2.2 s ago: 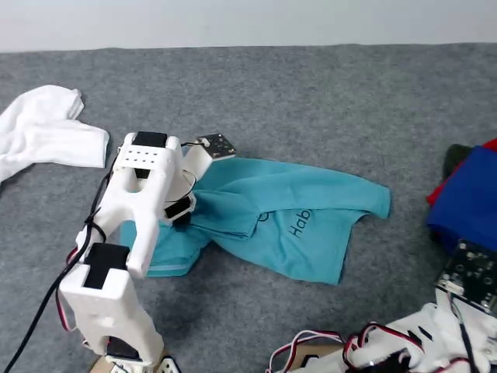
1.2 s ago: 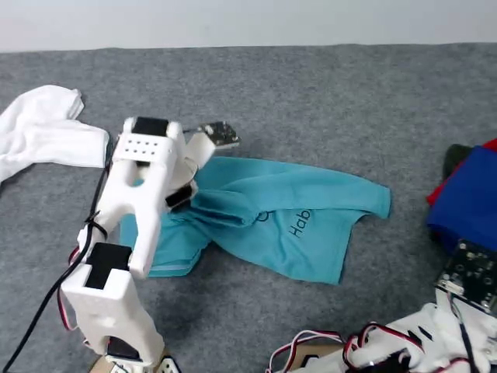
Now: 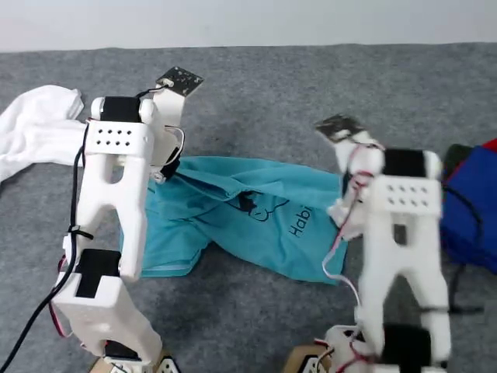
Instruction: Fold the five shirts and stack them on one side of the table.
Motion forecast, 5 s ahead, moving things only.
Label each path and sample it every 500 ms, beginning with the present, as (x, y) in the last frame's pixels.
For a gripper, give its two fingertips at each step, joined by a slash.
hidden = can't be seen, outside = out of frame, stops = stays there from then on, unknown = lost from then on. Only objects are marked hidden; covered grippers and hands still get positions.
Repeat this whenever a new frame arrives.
teal T-shirt: (250, 217) (250, 217) (250, 217) (250, 217) (250, 216) (250, 209) (249, 185) (247, 151) (242, 171) (237, 204) (250, 195)
left gripper: (167, 176)/(172, 173) (167, 173)/(172, 170) (167, 170)/(172, 167) (168, 175)/(172, 172) (174, 168)/(179, 166) (176, 136)/(182, 134) (137, 76)/(144, 75) (63, 14)/(72, 12) outside outside outside
right gripper: (358, 207)/(347, 192) (359, 216)/(349, 195) (360, 225)/(352, 198) (358, 232)/(356, 210) (366, 222)/(365, 214) (384, 191)/(384, 186) (419, 152)/(422, 147) (468, 117)/(476, 114) (482, 128)/(490, 125) (487, 150)/(495, 146) (431, 131)/(436, 126)

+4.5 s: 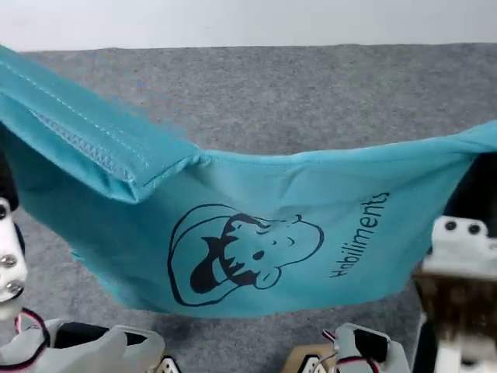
teal T-shirt: (237, 204) (250, 195) (260, 179) (262, 157) (258, 162) (255, 194) (255, 202) stops
left gripper: outside outside (164, 57)/(171, 56) (162, 33)/(168, 31) (157, 58)/(163, 55) (162, 145)/(167, 142) (167, 207)/(171, 203) (170, 244)/(174, 238) (167, 245)/(171, 233) (164, 247)/(169, 228) (148, 218)/(161, 200)
right gripper: (487, 150)/(495, 146) (431, 131)/(436, 126) (394, 103)/(398, 99) (387, 82)/(391, 78) (381, 112)/(384, 106) (377, 173)/(378, 167) (378, 215)/(379, 209) (377, 229)/(377, 222) (377, 232)/(377, 221) (377, 235)/(376, 219) (381, 232)/(379, 211)

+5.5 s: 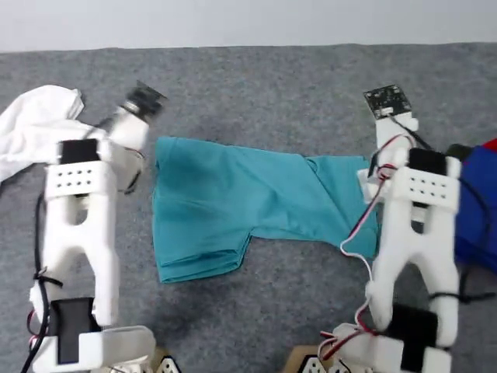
teal T-shirt: (257, 204) (257, 204) (257, 204) (257, 204) (260, 202) (268, 199) (276, 197) stops
left gripper: (130, 181)/(140, 168) (115, 173)/(122, 160) (100, 165)/(104, 152) (97, 163)/(100, 150) (98, 166)/(101, 153) (99, 168)/(102, 155) (98, 166)/(102, 152) (115, 168)/(120, 156) (190, 222)/(198, 208) (205, 241)/(214, 227) (216, 260)/(226, 245)
right gripper: (380, 183)/(381, 164) (372, 174)/(375, 155) (364, 166)/(369, 147) (363, 163)/(367, 152) (373, 155)/(376, 149) (384, 153)/(388, 145) (392, 153)/(397, 142) (401, 139)/(408, 124) (423, 138)/(431, 123) (441, 187)/(452, 174) (458, 234)/(471, 220)

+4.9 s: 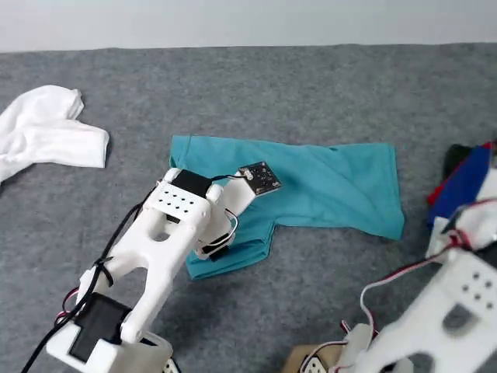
left gripper: (217, 257)/(227, 243) (213, 268)/(221, 250) (209, 267)/(218, 246) (213, 261)/(221, 246) (217, 256)/(223, 245) (221, 250)/(225, 244) (217, 259)/(221, 252) (214, 268)/(217, 261) (211, 262)/(215, 253) (210, 232)/(216, 221) (205, 196)/(213, 183)
right gripper: (456, 227)/(469, 214) (466, 257)/(478, 244) (474, 273)/(486, 261) (474, 273)/(486, 261) (474, 273)/(486, 261) (474, 273)/(486, 261) (474, 273)/(486, 261) (474, 273)/(486, 261) (473, 272)/(485, 260) (471, 269)/(484, 258) (470, 267)/(482, 256)

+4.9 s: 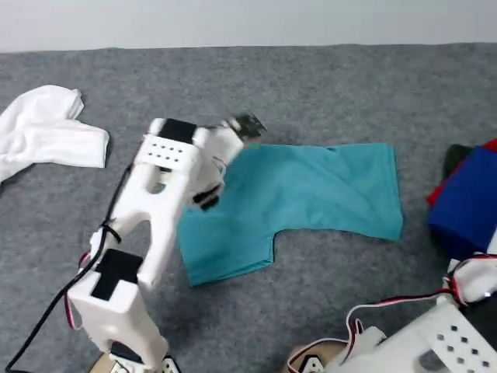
left gripper: (210, 208)/(217, 195) (197, 171)/(203, 160) (194, 165)/(199, 156) (186, 152)/(190, 145) (213, 184)/(219, 174) (208, 262)/(215, 249) (208, 273)/(214, 259) (208, 272)/(213, 264) (215, 244)/(220, 239) (216, 207)/(220, 203) (215, 193)/(220, 188)
right gripper: (470, 267)/(482, 256) (470, 267)/(482, 256) (470, 267)/(482, 256) (470, 267)/(482, 256) (470, 267)/(482, 256) (467, 267)/(480, 256) (467, 267)/(480, 256) (467, 267)/(480, 256) (465, 269)/(477, 258) (462, 270)/(474, 259) (460, 270)/(473, 259)

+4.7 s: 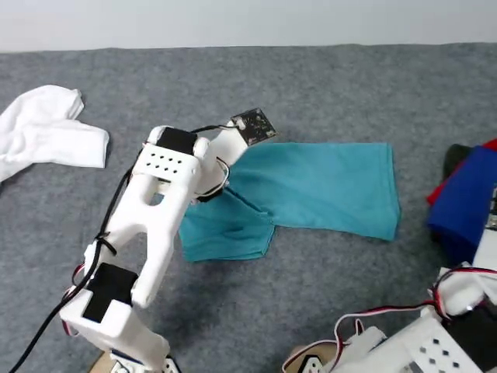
left gripper: (213, 195)/(217, 190) (216, 192)/(221, 186) (219, 189)/(225, 183) (223, 186)/(228, 179) (248, 200)/(253, 193) (265, 212)/(270, 205) (253, 212)/(259, 202) (239, 218)/(247, 204) (224, 242)/(231, 224) (209, 267)/(216, 243) (207, 265)/(213, 246)

